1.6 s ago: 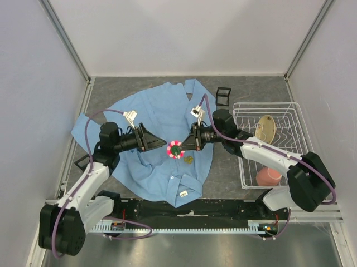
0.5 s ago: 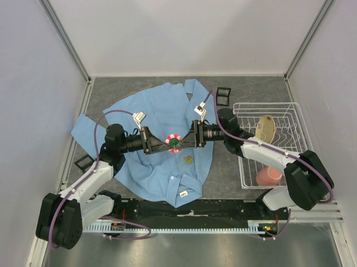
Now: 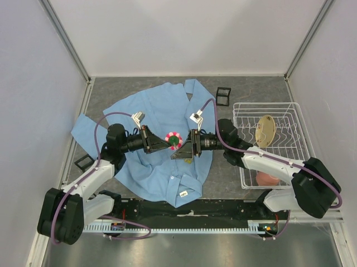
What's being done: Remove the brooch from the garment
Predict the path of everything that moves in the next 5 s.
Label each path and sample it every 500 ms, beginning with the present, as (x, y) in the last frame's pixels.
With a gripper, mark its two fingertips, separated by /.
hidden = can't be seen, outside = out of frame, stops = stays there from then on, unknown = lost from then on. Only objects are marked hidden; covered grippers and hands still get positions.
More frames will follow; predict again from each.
pink flower brooch with green center: (173, 141) (175, 146) (176, 149) (175, 147) (175, 145) (174, 145) (174, 145) (172, 143) (172, 142) stops
robot's left gripper: (171, 144)/(171, 144) (170, 147)/(170, 147) (172, 153)/(172, 153) (172, 150)/(172, 150) stops
robot's right gripper: (172, 157)/(176, 154) (162, 141)/(167, 140) (185, 137)/(190, 135) (183, 157)/(185, 155) (177, 160)/(177, 160) (175, 158)/(175, 158) (173, 157)/(173, 157) (173, 154)/(173, 154) (174, 152)/(174, 152) (172, 150)/(172, 150) (176, 152)/(179, 154)

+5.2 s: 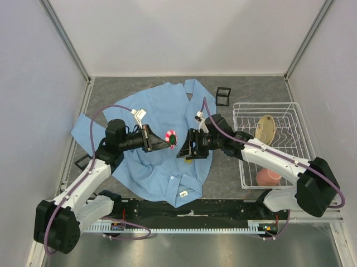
pink flower brooch with green center: (171, 139) (174, 146) (175, 144) (175, 145) (176, 147) (177, 149) (179, 151) (180, 150) (177, 141) (174, 131) (171, 134)
robot's left gripper: (170, 145)/(170, 145) (171, 151)/(171, 151) (172, 149)/(172, 149) (173, 149)/(173, 149) (172, 153)/(172, 153) (174, 153)/(174, 153) (176, 155)/(176, 155) (176, 156)/(176, 156) (175, 155)/(175, 154) (177, 158)/(180, 159) (181, 150)/(183, 150)
robot's right gripper: (178, 156)/(186, 158) (176, 142)/(182, 142) (180, 156)/(186, 154) (178, 154)/(179, 152) (171, 137)/(174, 137) (183, 145)/(187, 143) (181, 150)/(181, 148) (181, 153)/(181, 152) (180, 152)/(180, 152) (176, 131)/(176, 131) (174, 135)/(174, 135)

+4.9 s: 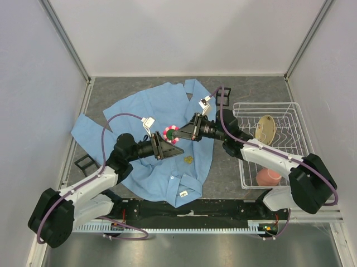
pink flower brooch with green center: (171, 134) (172, 134) (173, 143) (175, 146) (176, 144) (174, 144) (173, 147) (173, 148) stops
robot's left gripper: (181, 151)/(183, 150) (183, 147)/(183, 146) (179, 140)/(177, 136) (159, 125)/(160, 124) (173, 150)/(175, 149) (176, 149)/(177, 148) (176, 151)/(176, 151) (176, 153)/(176, 153) stops
robot's right gripper: (174, 134)/(174, 134) (174, 134)/(174, 134) (174, 141)/(174, 141) (178, 147)/(178, 147) (178, 144)/(178, 144) (175, 144)/(175, 144) (175, 146)/(175, 146) (178, 150)/(178, 150) stops

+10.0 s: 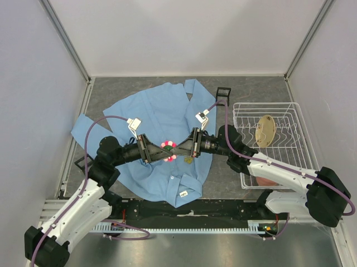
pink flower brooch with green center: (168, 151) (169, 151) (169, 152) (170, 153) (169, 157) (165, 160) (167, 158) (168, 155) stops
robot's right gripper: (171, 151)/(171, 151) (171, 151)/(171, 151) (171, 153)/(171, 153) (171, 155)/(172, 155) (171, 158)/(171, 158) (169, 159)/(169, 159) (171, 156)/(171, 156) stops

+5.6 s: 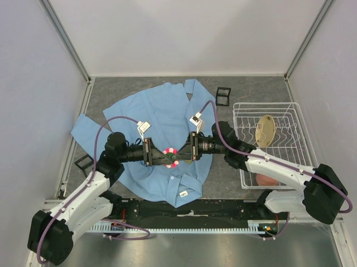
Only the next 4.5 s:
pink flower brooch with green center: (171, 157) (167, 160) (170, 155) (169, 153) (169, 152) hidden hidden (219, 99) (223, 99) (224, 100)
robot's left gripper: (173, 161)/(174, 161) (172, 163)/(173, 164) (160, 155)/(162, 157) (162, 155)/(163, 155) (164, 150)/(164, 150) (157, 144)/(162, 140) (164, 142)/(172, 140) (165, 144)/(173, 143) stops
robot's right gripper: (172, 158)/(173, 158) (169, 160)/(169, 160) (173, 155)/(173, 155) (173, 154)/(173, 154) (172, 153)/(172, 153) (190, 111)/(191, 111) (216, 104)/(217, 104) (221, 97)/(221, 97) (223, 98)/(223, 98) (221, 101)/(225, 97)

